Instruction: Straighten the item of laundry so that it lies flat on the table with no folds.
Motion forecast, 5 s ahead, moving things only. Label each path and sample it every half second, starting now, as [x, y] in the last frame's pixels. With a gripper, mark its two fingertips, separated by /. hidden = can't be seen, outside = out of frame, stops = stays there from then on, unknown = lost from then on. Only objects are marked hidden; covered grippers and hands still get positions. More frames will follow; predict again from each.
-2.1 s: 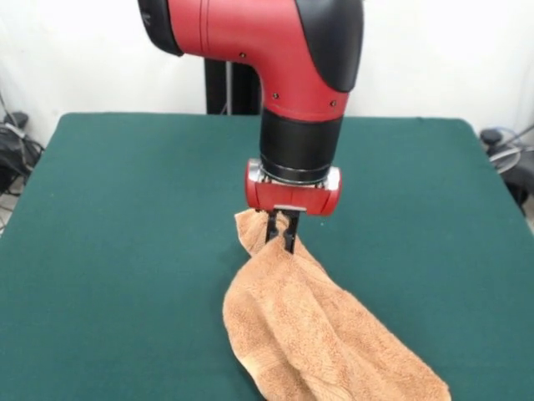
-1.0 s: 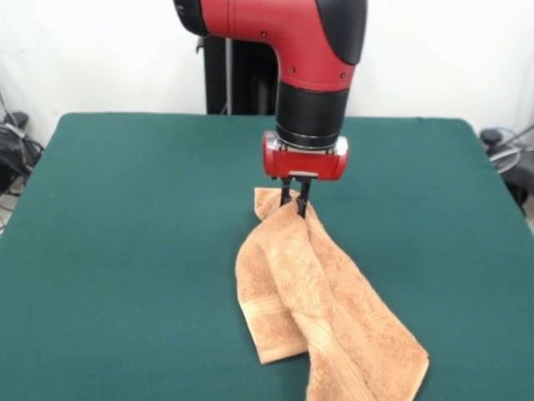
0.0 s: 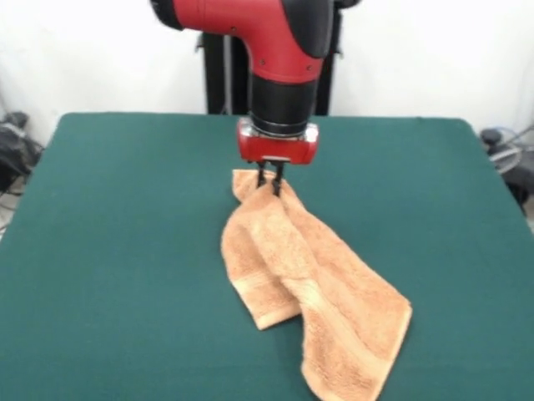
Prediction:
orange towel: [308, 283] [304, 279] [304, 275] [302, 267] [300, 252] [300, 246] [298, 243] [298, 246] [296, 246] [295, 247] [295, 251]
gripper: [270, 199]/[269, 199] [268, 197]/[267, 197] [272, 193]/[271, 193] [276, 182]/[276, 182] [280, 170]/[280, 170] [280, 166]/[279, 166] [277, 164]/[276, 164] [290, 164]/[264, 163] [289, 163]/[263, 162] [281, 172]/[254, 170] [272, 187]/[245, 185]

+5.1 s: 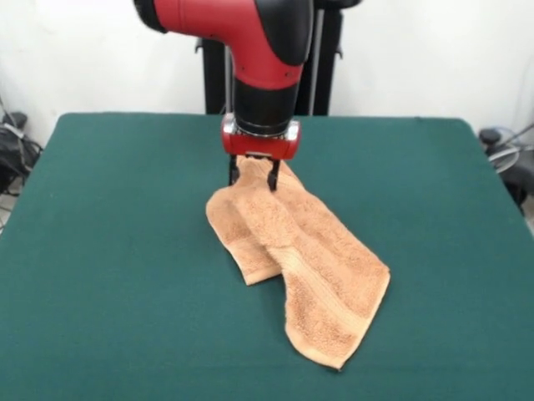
orange towel: [295, 252] [296, 255] [299, 257] [303, 257] [305, 257] [301, 254] [294, 247] [285, 233] [284, 229] [287, 228] [288, 228]
gripper: [271, 189]/[244, 186] [265, 197]/[237, 194] [276, 197]/[247, 194] [289, 193]/[263, 191] [278, 189]/[278, 189] [269, 190]/[269, 190] [268, 179]/[268, 179] [266, 163]/[266, 163] [266, 158]/[266, 158] [271, 157]/[271, 157] [277, 157]/[276, 157]

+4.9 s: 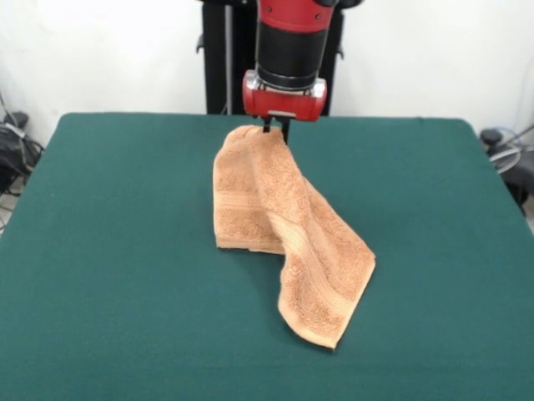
orange towel: [289, 228] [287, 227] [282, 224] [282, 224] [283, 224] [285, 224] [284, 223] [282, 219] [281, 216] [282, 213] [283, 209]
gripper: [277, 157]/[276, 157] [274, 155]/[273, 155] [264, 151]/[263, 151] [264, 150]/[263, 150] [271, 151]/[270, 151] [272, 150]/[271, 150] [270, 145]/[270, 145] [270, 138]/[270, 138] [270, 135]/[270, 135] [275, 133]/[274, 132] [277, 129]/[277, 129]

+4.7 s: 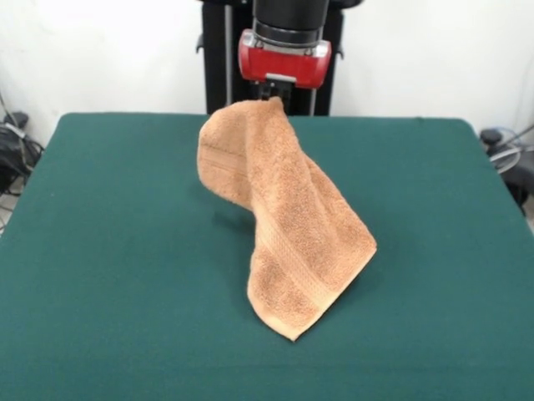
orange towel: [283, 212] [283, 208] [278, 206] [277, 208] [266, 227] [267, 231] stops
gripper: [276, 132]/[275, 132] [277, 128]/[277, 128] [270, 124]/[269, 124] [270, 125]/[269, 125] [285, 127]/[254, 123] [279, 128]/[248, 123] [280, 137]/[249, 132] [302, 161]/[272, 158] [300, 174]/[270, 170] [275, 185]/[245, 180] [261, 204]/[231, 199]

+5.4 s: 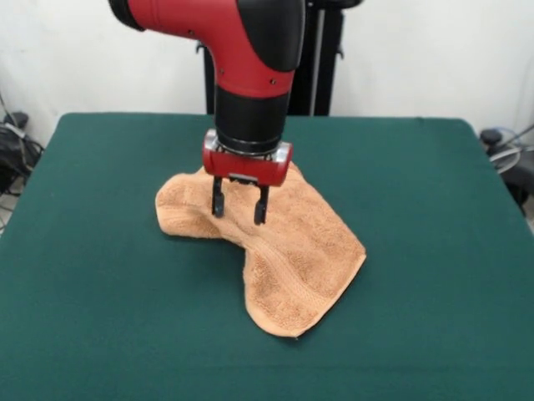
gripper: [257, 220]/[226, 215] [255, 233]/[225, 228] [255, 232]/[224, 227] [251, 214]/[217, 208] [249, 217]/[215, 211] [251, 234]/[217, 228] [258, 236]/[224, 232] [275, 242]/[241, 240] [246, 239]/[212, 238] [233, 224]/[199, 223] [258, 214]/[226, 216]

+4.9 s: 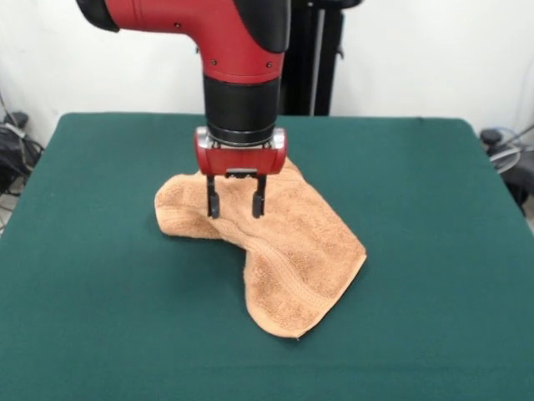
gripper: [252, 217]/[220, 218] [265, 215]/[233, 217] [268, 216]/[237, 218] [270, 216]/[239, 219] [268, 216]/[237, 218] [258, 216]/[227, 218] [252, 216]/[220, 217] [254, 224]/[223, 226] [265, 229]/[234, 231] [262, 233]/[231, 235] [256, 235]/[225, 237]

